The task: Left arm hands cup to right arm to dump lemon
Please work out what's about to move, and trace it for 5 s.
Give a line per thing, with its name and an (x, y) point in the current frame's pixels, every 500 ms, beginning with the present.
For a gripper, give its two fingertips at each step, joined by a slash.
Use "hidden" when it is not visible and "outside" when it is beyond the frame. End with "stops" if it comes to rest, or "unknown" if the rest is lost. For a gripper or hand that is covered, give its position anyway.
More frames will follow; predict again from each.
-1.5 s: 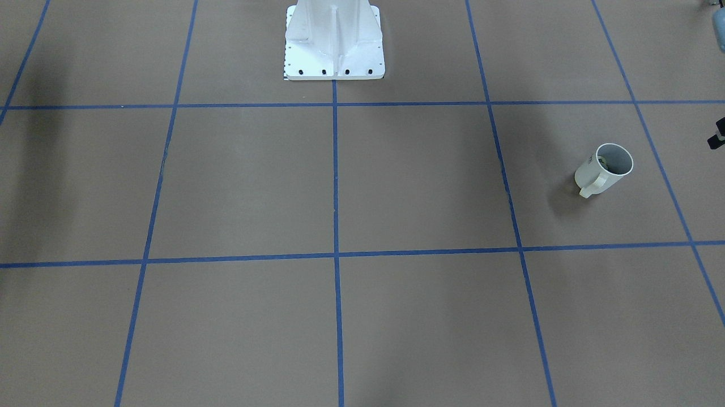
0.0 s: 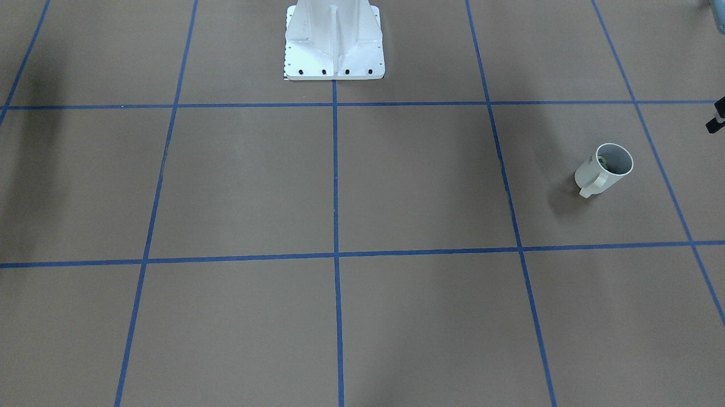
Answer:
white mug: (603, 170) (603, 170) (603, 170) (603, 170) (586, 176) (568, 184) (543, 191) (482, 197) (420, 203) (349, 204) (317, 188)
yellow-green lemon slice: (599, 165) (599, 165) (599, 165) (599, 165) hidden hidden hidden hidden hidden (353, 205) (319, 187)
robot's left gripper: outside/(710, 130) (713, 146)/(671, 141) (673, 154)/(632, 151) (656, 162)/(617, 159) (643, 170)/(614, 167) (607, 172)/(606, 172) (569, 186)/(567, 186) (489, 189)/(487, 190) (424, 189)/(422, 190) (371, 190)/(369, 191) (336, 170)/(334, 171)
robot's right gripper: outside outside outside outside outside (2, 154)/outside (61, 169)/(21, 178) (168, 187)/(127, 197) (255, 171)/(212, 186) (299, 148)/(256, 162) (319, 145)/(275, 157)

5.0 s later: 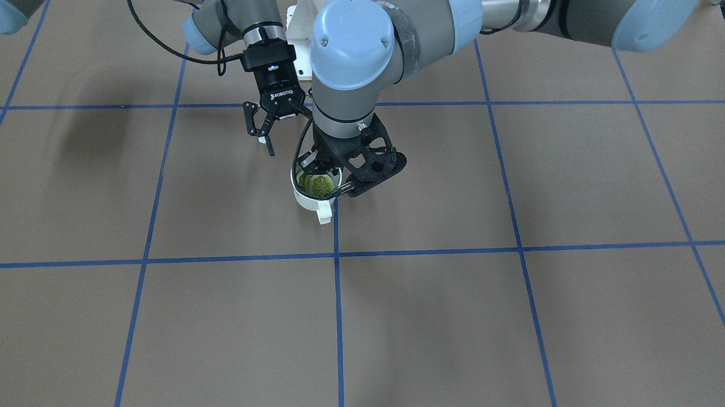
white mug: (316, 188) (310, 179) (303, 171) (298, 163) (294, 157) (291, 153) (290, 153) (269, 155) (204, 161) (140, 167) (92, 172)
yellow-green lemon slice: (318, 187) (312, 178) (305, 169) (299, 162) (294, 154) (291, 149) (290, 149) (268, 150) (202, 158) (137, 165) (88, 171)
robot's left gripper: (336, 170)/(334, 171) (324, 157)/(322, 158) (319, 152)/(317, 152) (316, 146)/(314, 147) (312, 140)/(310, 140) (310, 136)/(308, 136) (309, 135)/(307, 136) (322, 124)/(292, 137) (346, 124)/(297, 143) (382, 149)/(335, 170) (408, 167)/(361, 187)
robot's right gripper: (320, 145)/(275, 157) (318, 150)/(274, 161) (319, 152)/(275, 162) (319, 152)/(274, 162) (318, 153)/(274, 163) (318, 155)/(273, 164) (315, 157)/(275, 166) (314, 158)/(275, 166) (306, 167)/(265, 175) (224, 193)/(179, 197) (99, 181)/(55, 186)

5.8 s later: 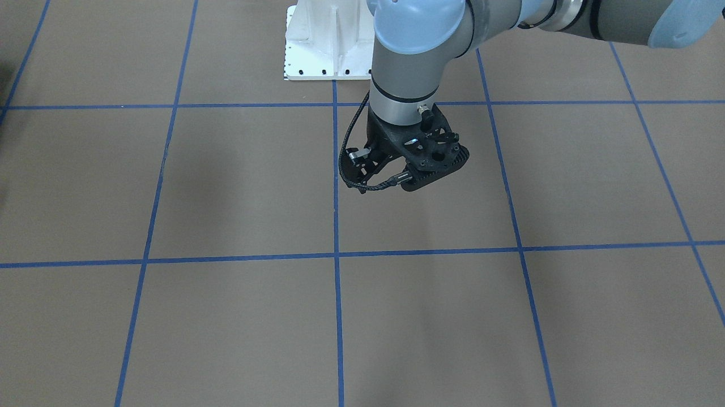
robot's left gripper: (408, 167)/(362, 188) (406, 165)/(359, 186) (407, 165)/(360, 185) (408, 164)/(361, 185) (412, 165)/(365, 186) (420, 163)/(372, 185) (427, 159)/(378, 182) (429, 155)/(379, 177) (426, 154)/(377, 176) (426, 155)/(376, 177) (434, 169)/(384, 190)
robot's right gripper: outside outside outside outside outside outside outside outside outside outside (57, 215)/(60, 226)

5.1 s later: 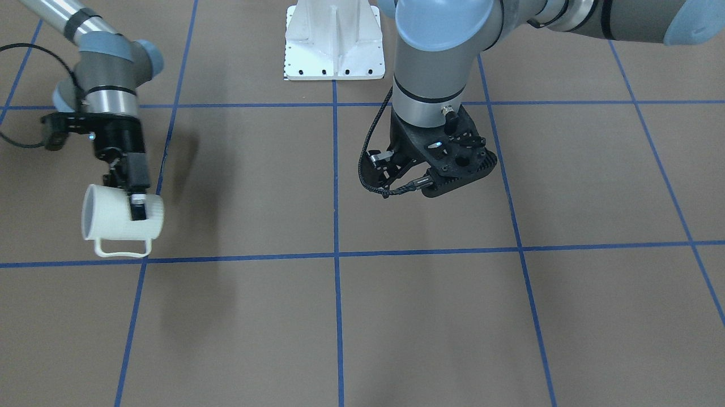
white mug: (122, 218) (193, 204) (263, 191) (320, 179) (325, 175) (330, 171) stops
robot's left gripper: (436, 172)/(385, 192) (430, 169)/(380, 188) (406, 154)/(357, 172) (383, 141)/(335, 156) (375, 141)/(335, 153) (368, 140)/(336, 150) (363, 139)/(336, 147) (358, 139)/(340, 144) stops
robot's right gripper: (116, 224)/(105, 233) (265, 211)/(230, 216) (320, 201)/(281, 202) (345, 187)/(305, 187) (349, 182)/(309, 182) stops

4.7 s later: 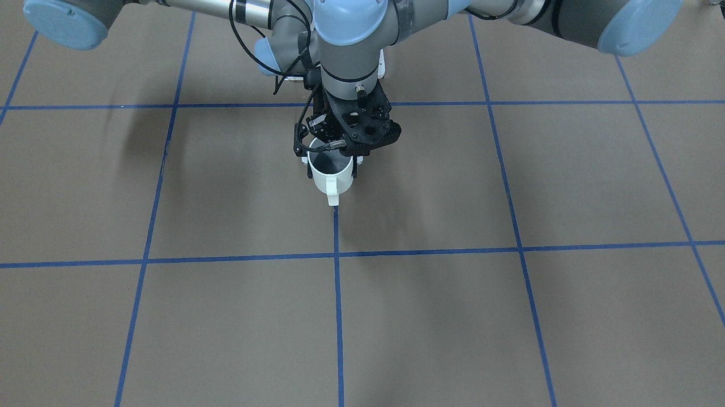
white mug: (331, 170) (330, 167) (330, 165) (329, 161) (353, 157) (416, 158) (479, 159) (544, 164) (610, 172) (611, 174) (605, 175)
robot's left gripper: (357, 138)/(339, 144) (354, 139)/(340, 143) (348, 139)/(344, 140) (346, 133)/(343, 134) (355, 127)/(353, 128) (439, 132)/(437, 132) (539, 143)/(537, 143) (618, 153)/(616, 152) (643, 163)/(641, 163) (640, 165)/(638, 165) (629, 163)/(627, 163)
robot's right gripper: (352, 178)/(312, 179) (353, 177)/(313, 178) (354, 175)/(313, 176) (347, 176)/(303, 176) (334, 180)/(291, 181) (316, 207)/(273, 210) (264, 250)/(216, 255) (166, 265)/(114, 274) (77, 231)/(19, 244) (64, 225)/(6, 238) (69, 226)/(11, 238)

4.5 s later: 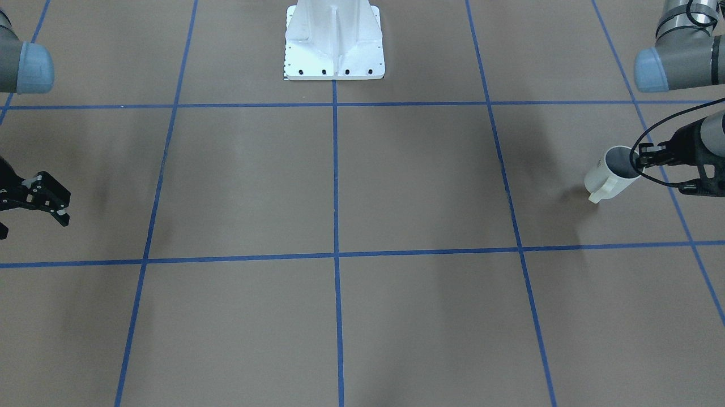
robot's left gripper: (640, 165)/(639, 165) (630, 163)/(628, 163) (627, 164)/(618, 163) (698, 162)/(656, 157) outside outside outside outside outside outside outside
robot's right gripper: (64, 225)/(6, 238) (68, 226)/(11, 239) (73, 224)/(16, 237) (37, 219)/outside outside outside outside outside outside stops

